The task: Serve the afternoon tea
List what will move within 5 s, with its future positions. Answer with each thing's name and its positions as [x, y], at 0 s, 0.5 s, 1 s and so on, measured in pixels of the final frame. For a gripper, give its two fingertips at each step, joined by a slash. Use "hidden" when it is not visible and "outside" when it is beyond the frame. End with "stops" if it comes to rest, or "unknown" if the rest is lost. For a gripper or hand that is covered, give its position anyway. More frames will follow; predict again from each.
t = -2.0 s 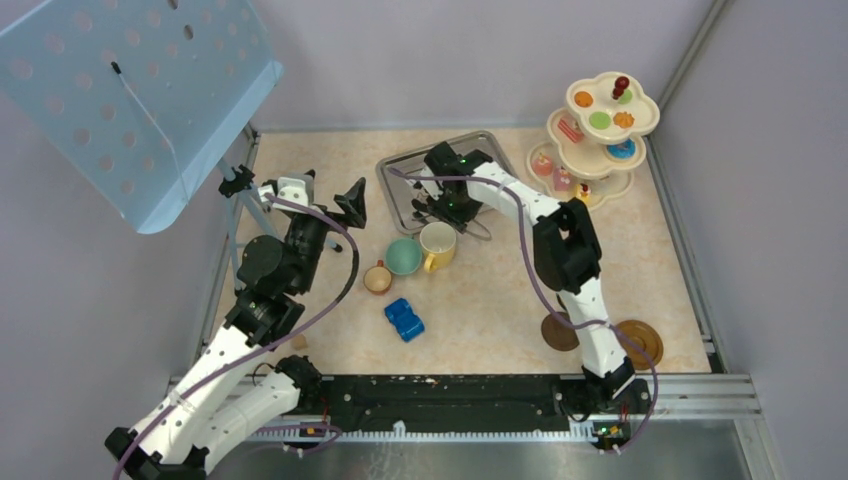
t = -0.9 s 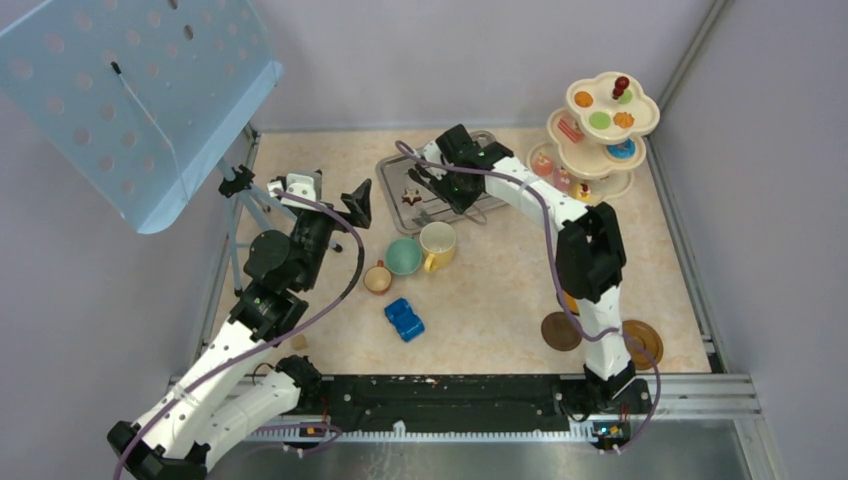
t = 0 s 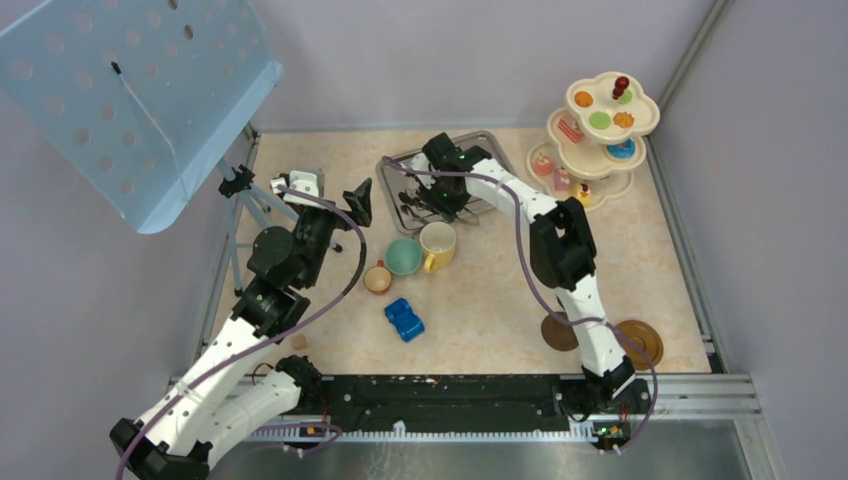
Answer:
star-shaped cookie: [412, 202] [412, 202] [414, 203] [416, 206] hidden hidden hidden hidden hidden hidden [635, 107]
black-tipped metal tongs: [439, 210] [439, 210] [441, 211] [470, 192] [539, 155] [603, 148] [639, 140] [633, 141] [630, 141] [631, 136] [650, 174]
robot's left gripper: [322, 170]/[368, 178] [322, 170]/[368, 178] [322, 170]/[367, 178] [325, 171]/[370, 179] [329, 172]/[374, 180] [340, 175]/[384, 185] stops
robot's right gripper: [448, 219]/[457, 206] [449, 222]/[456, 211] [450, 220]/[456, 211] [463, 205]/[472, 197] [583, 163]/[599, 162] [640, 175]/[656, 178] [633, 156]/[648, 159] [627, 160]/[642, 162] [624, 156]/[640, 159] [624, 152]/[642, 155] [642, 188]/[659, 193]

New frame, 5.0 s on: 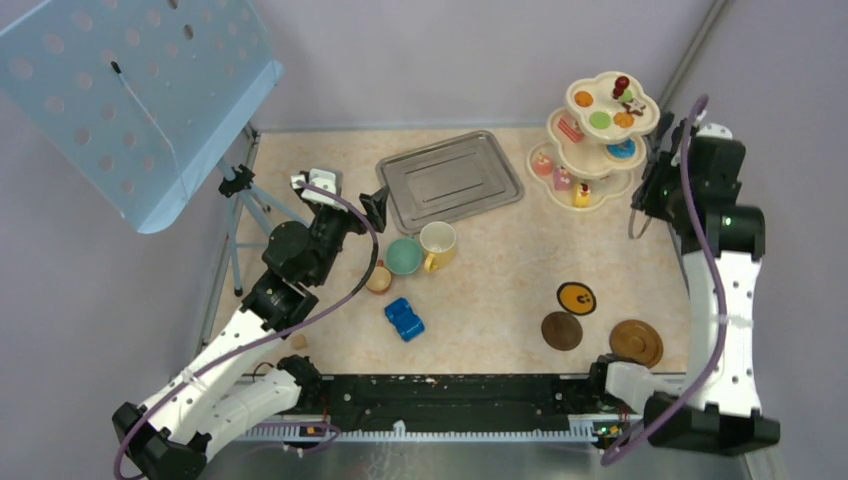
black-tipped metal tongs: [652, 178] [555, 222] [482, 181] [463, 189] stops
orange coaster with black rim: [575, 298] [575, 298] [575, 298] [575, 298] [575, 298] [575, 298] hidden [575, 298] [575, 298] [571, 292] [555, 270]
robot's right gripper: [639, 195]/[655, 200] [548, 240]/[560, 241] [482, 200]/[492, 196] [468, 205]/[479, 199] [467, 209]/[496, 195] [541, 261]/[578, 271] [560, 303]/[591, 322] [552, 288]/[582, 305] [559, 289]/[589, 312] [562, 289]/[588, 310] [550, 262]/[576, 282]

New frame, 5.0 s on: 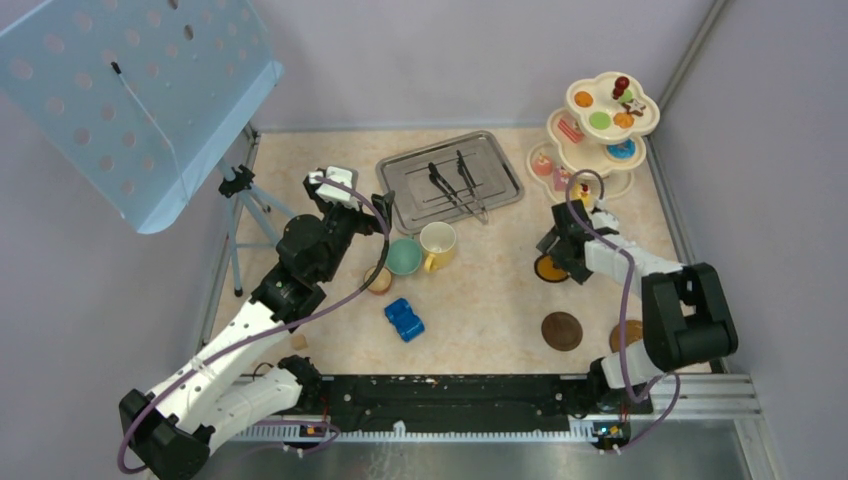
orange coaster with black rim: [553, 268] [536, 252] hidden hidden hidden [543, 235] stops
small terracotta cup: [378, 278] [378, 278] [378, 278] [378, 278] [378, 278] [378, 278] [378, 278] [378, 278] [373, 283] [390, 243] [510, 195]
robot's left gripper: [349, 180]/[392, 191] [349, 180]/[392, 191] [351, 180]/[393, 191] [351, 180]/[393, 191] [349, 180]/[392, 191] [344, 179]/[387, 189] [327, 177]/[373, 184] [277, 177]/[326, 175] [276, 178]/[325, 176] [271, 179]/[321, 177] [283, 176]/[333, 176]
robot's right gripper: [547, 254]/[572, 275] [532, 228]/[553, 251] [521, 260]/[546, 275] [518, 248]/[541, 261] [526, 235]/[554, 248] [475, 246]/[506, 256] [395, 279]/[420, 286] [379, 285]/[397, 289] [384, 288]/[385, 288] [382, 266]/[384, 266] [527, 200]/[529, 201]

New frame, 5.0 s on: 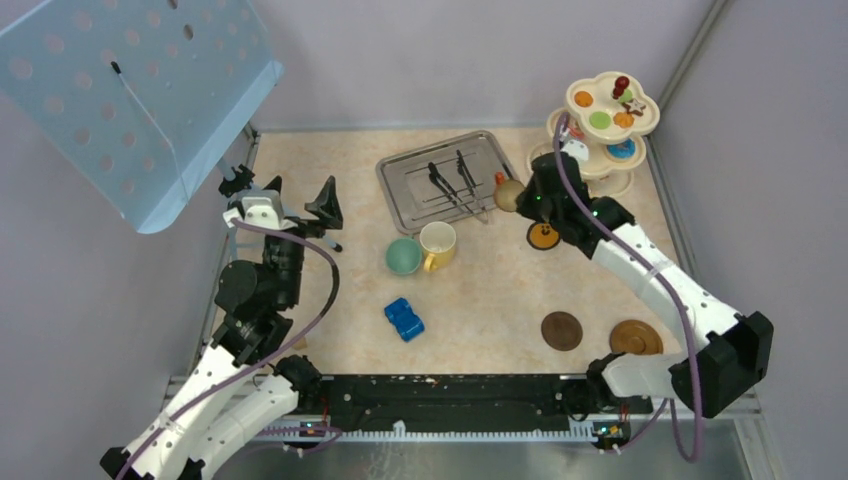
small terracotta cup: [509, 194] [545, 228] stops
dark brown coaster: [562, 330] [562, 330] [562, 330] [562, 330] [562, 330] [562, 328] [566, 310] [580, 277] [584, 264] [588, 250] [591, 240]
robot's left gripper: [282, 176]/[332, 176] [295, 174]/[344, 176] stops
robot's right gripper: [521, 198]/[522, 199] [561, 231]/[562, 231] [557, 229]/[558, 229] [549, 229]/[565, 233] [544, 264]/[569, 272] [549, 311]/[566, 326] [564, 287]/[571, 296] [588, 253]/[593, 260] [590, 229]/[594, 235] [586, 220]/[590, 226] [595, 211]/[615, 225]

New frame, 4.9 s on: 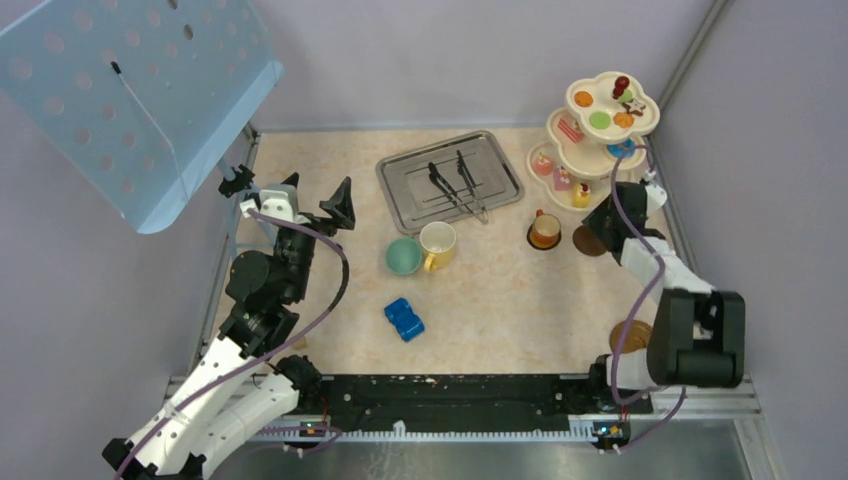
teal cup: [404, 256] [404, 256] [404, 256] [404, 256] [404, 256] [404, 256] hidden hidden [608, 223] [600, 231] [594, 233]
robot's left gripper: [300, 173]/[348, 177] [303, 173]/[351, 177] [303, 173]/[351, 177] [303, 173]/[351, 177] [297, 174]/[345, 178] [232, 189]/[282, 176] [235, 188]/[285, 176] [236, 188]/[286, 176] [248, 184]/[297, 175] [263, 181]/[312, 174] [264, 180]/[314, 174]
robot's right gripper: [592, 219]/[605, 231] [500, 236]/[523, 241] [447, 230]/[471, 236] [436, 243]/[457, 243] [427, 224]/[452, 219] [385, 254]/[397, 238] [388, 275]/[391, 270] [376, 245]/[377, 245] [550, 184]/[552, 185] [593, 235]/[594, 235] [581, 224]/[582, 225]

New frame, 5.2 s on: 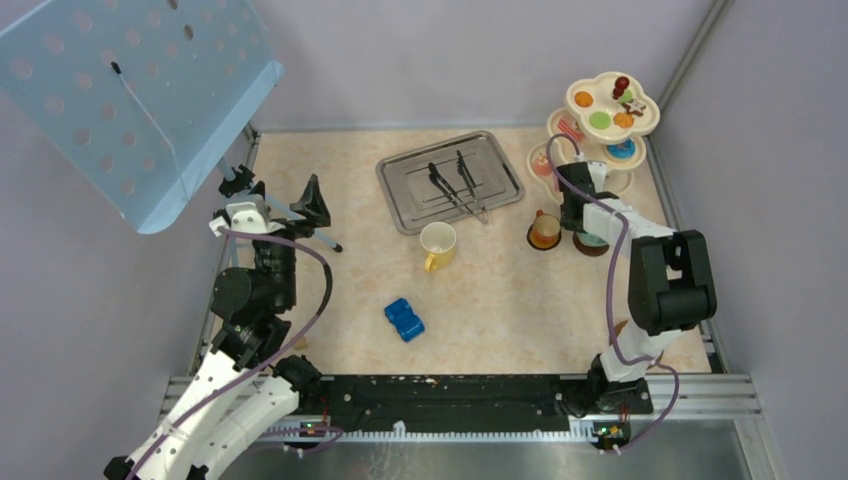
light brown wooden saucer: [636, 343] [636, 343] [636, 343] [636, 343] [636, 337] [638, 300] [639, 263] [640, 239] stops
robot's left gripper: [265, 180]/[314, 174] [268, 179]/[317, 174] [269, 179]/[318, 174] [273, 179]/[321, 174] [274, 179]/[322, 175] stops
robot's right gripper: [581, 225]/[582, 225] [577, 225]/[587, 227] [597, 206]/[631, 221] [634, 296]/[650, 332] [632, 308]/[641, 343] [635, 258]/[645, 285] [629, 217]/[637, 239] [633, 211]/[643, 233] [588, 171]/[613, 184] [474, 226]/[501, 236] [416, 254]/[445, 259]

